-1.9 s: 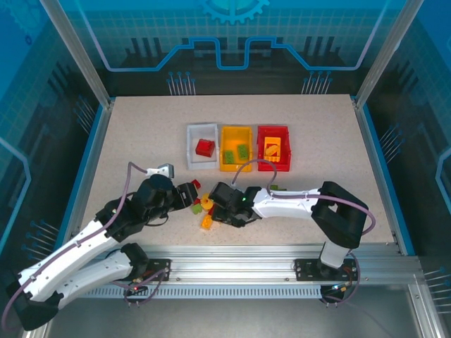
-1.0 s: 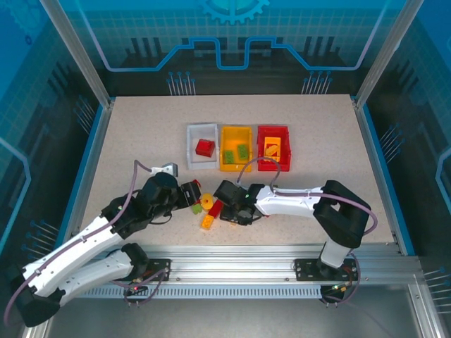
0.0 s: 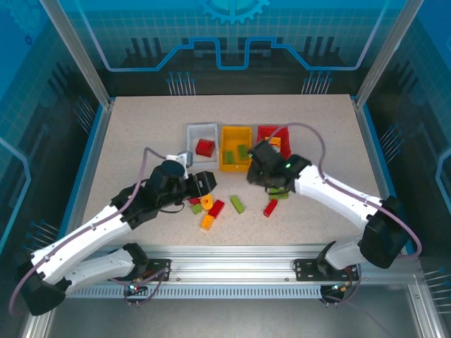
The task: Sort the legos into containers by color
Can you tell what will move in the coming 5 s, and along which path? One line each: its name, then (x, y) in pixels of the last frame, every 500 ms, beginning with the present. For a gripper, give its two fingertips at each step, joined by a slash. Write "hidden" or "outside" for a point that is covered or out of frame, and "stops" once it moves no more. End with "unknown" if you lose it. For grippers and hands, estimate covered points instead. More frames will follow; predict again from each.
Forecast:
narrow red brick: (271, 207) (271, 207) (271, 207) (271, 207) (271, 207) hidden hidden hidden hidden (198, 158) (197, 157)
robot's left gripper: (203, 182)/(215, 178) (241, 174)/(254, 174) (243, 176)/(257, 176) (222, 190)/(236, 189) (252, 199)/(268, 204) (264, 207)/(276, 214) (261, 202)/(266, 204) (205, 153)/(210, 153) (197, 151)/(203, 150) (196, 146)/(206, 145) (192, 148)/(205, 145)
robot's right gripper: (252, 176)/(258, 177) (267, 137)/(272, 139) (265, 136)/(276, 139) (268, 156)/(282, 156) (285, 204)/(300, 204) (307, 200)/(322, 203) (296, 199)/(312, 202) (252, 189)/(267, 188) (242, 182)/(256, 181) (249, 180)/(264, 179) (259, 187)/(275, 185)

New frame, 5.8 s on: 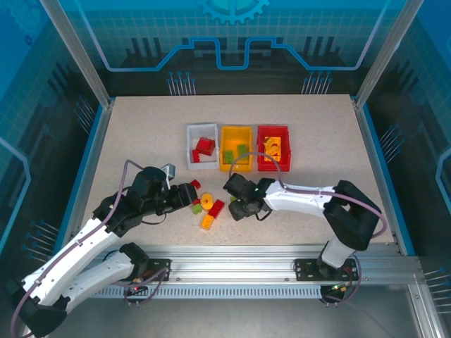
long green brick: (237, 204) hidden (237, 149) stops
robot's left gripper: (187, 197)/(196, 193) (190, 195)/(199, 191) (205, 177)/(216, 174) (213, 173)/(225, 172) (206, 180)/(218, 178) (204, 192)/(217, 193) (219, 197)/(235, 203) (215, 198)/(231, 205) (214, 198)/(229, 204) (214, 198)/(232, 204) (209, 206)/(228, 208)
robot's right gripper: (237, 211)/(249, 205) (235, 202)/(239, 200) (232, 148)/(237, 147) (230, 144)/(240, 144) (233, 130)/(244, 130) (237, 182)/(250, 177) (251, 221)/(263, 215) stops

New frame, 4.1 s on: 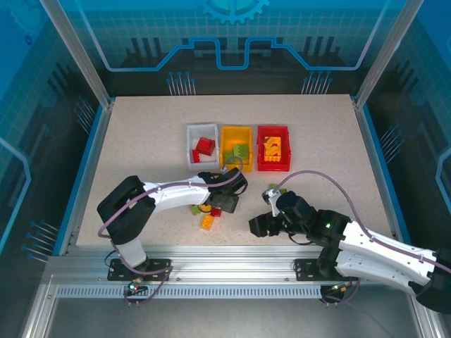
wide red brick: (216, 208) (219, 209) (220, 209) (219, 209) hidden hidden (205, 156) stops
robot's left gripper: (214, 198)/(229, 204) (212, 198)/(230, 203) (210, 207)/(228, 209) (213, 210)/(228, 209) (217, 212)/(226, 212) (211, 180)/(218, 180) (204, 151)/(210, 150) (199, 149)/(212, 148) (176, 159)/(189, 157) (169, 183)/(181, 180) (148, 197)/(160, 193)
robot's right gripper: (250, 223)/(262, 218) (250, 223)/(262, 218) (250, 223)/(263, 217) (251, 223)/(263, 218) (251, 223)/(263, 218) (247, 218)/(259, 213) (227, 184)/(239, 180) (226, 184)/(239, 181) (201, 223)/(218, 213) (194, 223)/(216, 220) (200, 221)/(219, 222)

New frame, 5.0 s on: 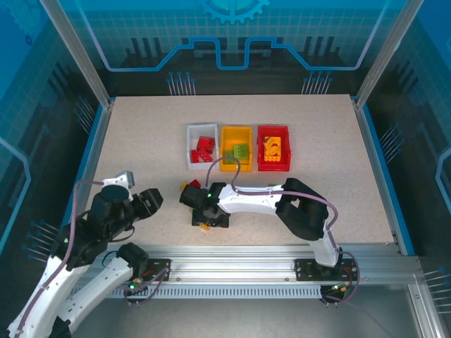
orange-yellow rectangular brick: (206, 222) (215, 221) hidden (277, 146) stops
robot's left gripper: (147, 198)/(160, 193) (145, 216)/(156, 210) (184, 199)/(194, 195) (232, 179)/(243, 178) (238, 179)/(250, 179) (199, 200)/(216, 200) (184, 213)/(204, 216) (188, 211)/(204, 214) (196, 214)/(203, 215) (213, 183)/(221, 183) (233, 143)/(240, 142)
robot's right gripper: (201, 221)/(219, 222) (208, 220)/(216, 221) (255, 179)/(262, 180) (278, 136)/(285, 136) (272, 133)/(287, 134) (247, 170)/(265, 165) (239, 217)/(255, 213) (237, 217)/(253, 213) (237, 216)/(254, 213) (246, 199)/(262, 197) (254, 173)/(271, 174)

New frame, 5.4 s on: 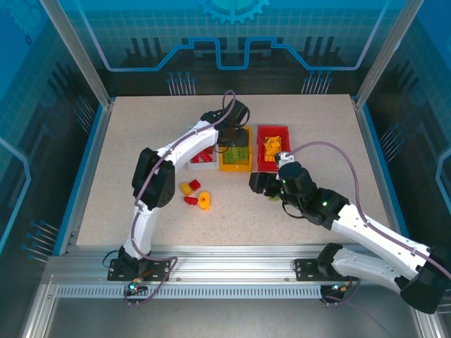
rounded yellow piece: (204, 201) hidden hidden hidden hidden hidden (271, 157) stops
robot's left gripper: (229, 142)/(243, 142) (201, 154)/(214, 151) (164, 195)/(176, 190) (161, 205)/(172, 199) (167, 203)/(178, 197) (171, 203)/(182, 197) (205, 189)/(217, 185) (230, 183)/(243, 181) (228, 182)/(241, 181) (211, 184)/(225, 183) (178, 192)/(192, 186)
robot's right gripper: (253, 175)/(270, 176) (231, 188)/(248, 182) (201, 212)/(221, 202) (200, 204)/(218, 198) (209, 200)/(226, 194) (212, 194)/(221, 191) (265, 154)/(276, 155) (269, 150)/(281, 151) (269, 140)/(285, 141) (275, 141)/(292, 142) (241, 203)/(255, 195)

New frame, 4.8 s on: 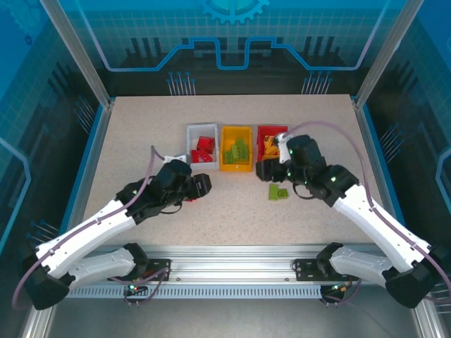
curved red brick: (190, 196) hidden hidden hidden hidden (204, 148) stops
robot's left gripper: (193, 185)/(208, 182) (176, 199)/(195, 193) (179, 202)/(200, 198) (184, 198)/(197, 196) (188, 195)/(200, 193) (199, 155)/(211, 154) (195, 146)/(209, 146) (196, 139)/(213, 138) (216, 189)/(233, 191) (166, 202)/(180, 196) (145, 209)/(159, 201)
robot's right gripper: (259, 165)/(274, 162) (237, 211)/(252, 203) (230, 211)/(246, 202) (230, 211)/(245, 203) (228, 205)/(243, 197) (231, 174)/(246, 171) (226, 170)/(242, 167) (239, 171)/(256, 170) (273, 195)/(290, 198) (202, 206)/(218, 199) (175, 191)/(189, 183)

